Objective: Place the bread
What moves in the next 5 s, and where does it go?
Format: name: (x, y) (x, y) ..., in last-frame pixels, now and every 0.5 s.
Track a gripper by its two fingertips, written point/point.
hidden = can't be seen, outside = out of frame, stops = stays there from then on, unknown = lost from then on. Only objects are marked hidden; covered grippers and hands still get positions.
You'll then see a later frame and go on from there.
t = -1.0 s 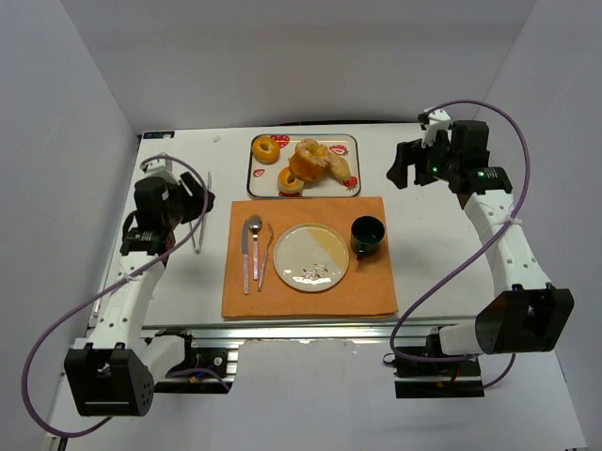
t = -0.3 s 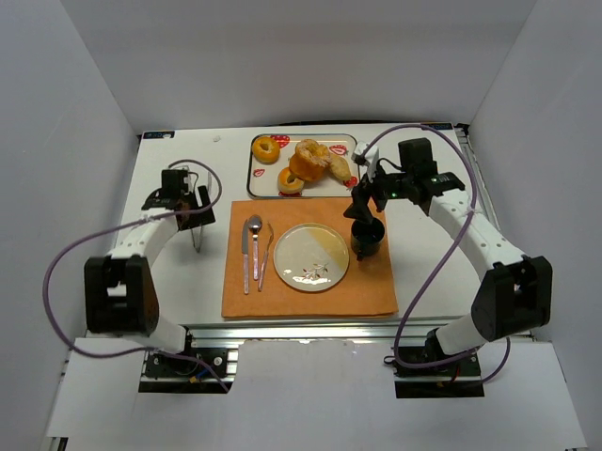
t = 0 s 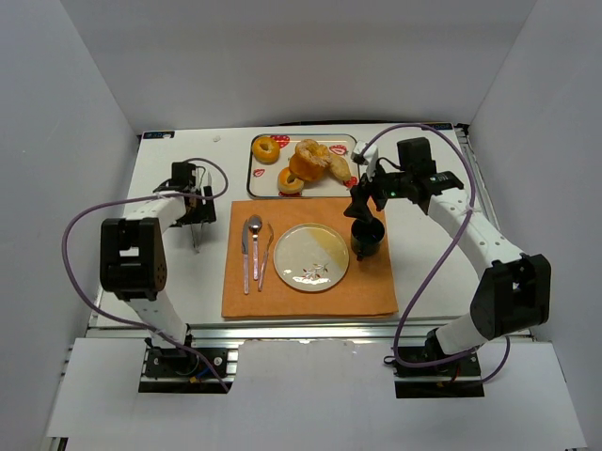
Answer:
metal tongs: (198, 211) (194, 210) (207, 196) (234, 163) (252, 170) (249, 173) (248, 174) (250, 171) stops
robot's left gripper: (181, 225)/(207, 221) (191, 222)/(198, 221) (210, 204)/(213, 202) (242, 173)/(246, 168) (252, 180)/(256, 173) (248, 182)/(252, 174) (249, 185)/(254, 175) (250, 182)/(255, 171) (251, 178)/(255, 167) stops
robot's right gripper: (345, 212)/(356, 189) (355, 205)/(369, 183) (363, 198)/(379, 178) (363, 195)/(378, 175) (365, 192)/(381, 172) (367, 192)/(382, 172) (367, 194)/(382, 175) stops

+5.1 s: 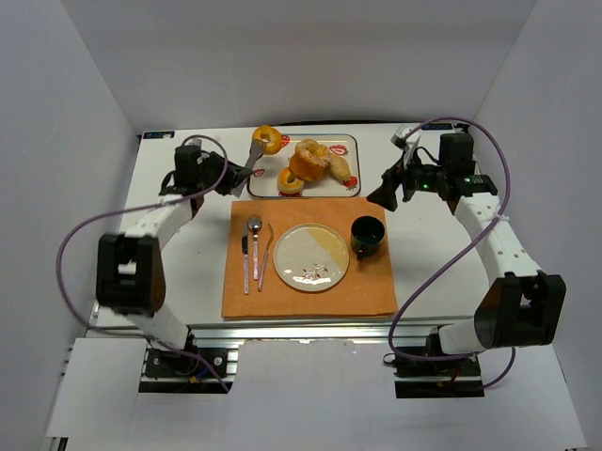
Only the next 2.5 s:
golden ring-shaped bagel: (267, 140) (307, 198) (315, 245) stops
metal tongs: (248, 168) (270, 235) (277, 265) (267, 247) (245, 218) (199, 218)
robot's left gripper: (250, 177)/(252, 172) (267, 250)/(270, 247) (272, 281)/(278, 278) (264, 275)/(277, 268) (242, 223)/(246, 221) (193, 233)/(198, 233)
robot's right gripper: (367, 196)/(382, 177) (371, 198)/(387, 177) (373, 199)/(388, 178) (374, 199)/(390, 178) (374, 201)/(389, 178) (373, 210)/(385, 183)

